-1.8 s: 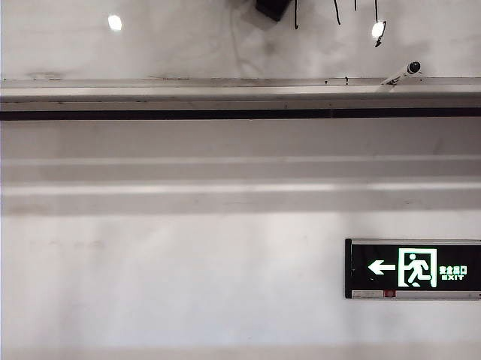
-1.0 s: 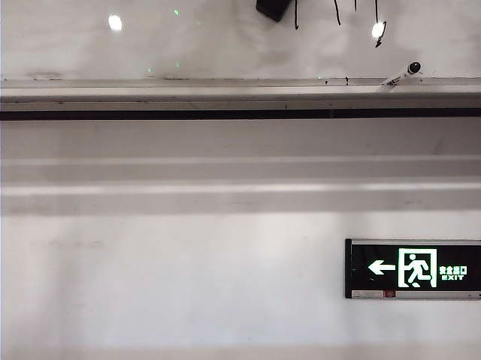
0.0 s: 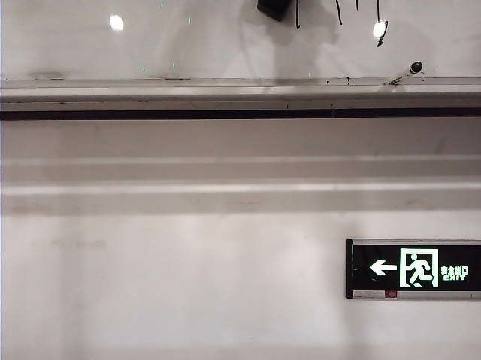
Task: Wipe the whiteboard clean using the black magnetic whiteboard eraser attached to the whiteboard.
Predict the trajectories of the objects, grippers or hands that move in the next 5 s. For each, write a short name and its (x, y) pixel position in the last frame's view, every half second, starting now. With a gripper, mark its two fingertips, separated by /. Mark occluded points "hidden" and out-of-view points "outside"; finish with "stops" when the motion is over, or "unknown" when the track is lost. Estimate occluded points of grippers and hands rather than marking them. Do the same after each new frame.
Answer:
black whiteboard eraser: (277, 2) (279, 2) (287, 2) (328, 0) hidden hidden (284, 2) (291, 3) (292, 3) (293, 3) (299, 2)
left gripper: outside (267, 0)/(295, 2) (274, 0)/(303, 2) outside outside outside (270, 0)/(301, 0) (276, 0)/(307, 0) outside outside outside

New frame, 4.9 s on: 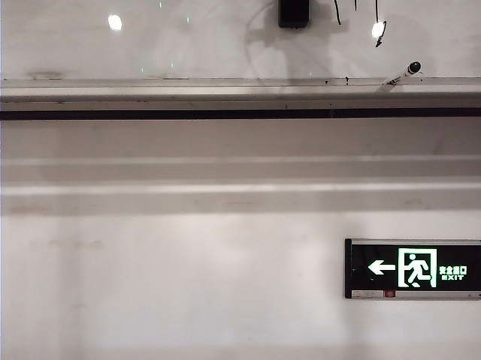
black whiteboard eraser: (294, 3) (320, 0) (315, 3) (305, 11) (315, 3) (318, 0) (310, 0) stops

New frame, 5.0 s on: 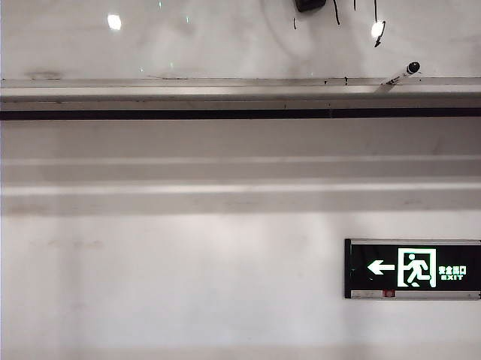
black whiteboard eraser: (310, 0) (312, 0) (313, 0) hidden hidden (307, 0) (306, 1) (301, 35) (299, 47) (300, 16) hidden
left gripper: outside outside outside outside outside outside outside (281, 41)/(309, 30) (281, 42)/(309, 31) (281, 11)/(310, 1) outside

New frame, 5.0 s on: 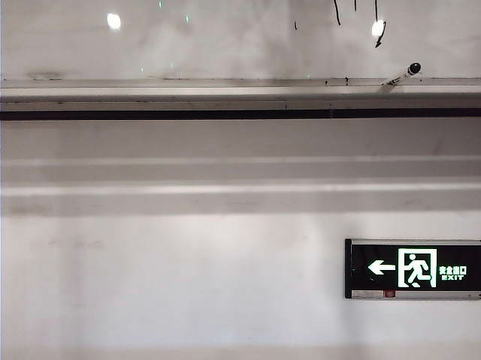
black whiteboard eraser: hidden hidden (310, 2) (328, 20) (375, 21) (408, 18) (399, 19) (342, 35) (370, 27) (417, 2) (404, 6)
left gripper: outside outside outside (309, 16)/(337, 3) (356, 14)/(386, 3) (389, 10)/(420, 1) (379, 12)/(409, 2) (322, 31)/(350, 17) (350, 24)/(376, 8) outside outside

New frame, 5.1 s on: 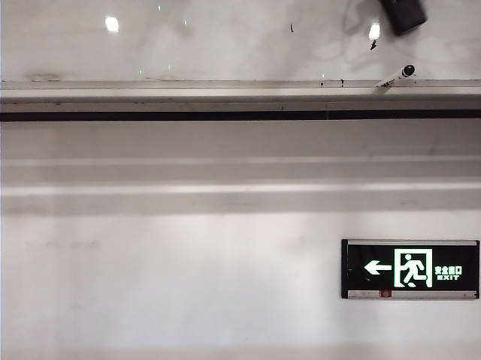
black whiteboard eraser: (401, 7) (364, 29) (355, 33) (359, 27) (360, 26) (361, 26) (362, 26) (362, 26) (363, 27) (373, 27) (422, 24)
right gripper: outside outside outside outside outside outside outside (345, 23)/(399, 24) (345, 28)/(389, 28) (355, 30)/(390, 30) (404, 27)/(440, 27)

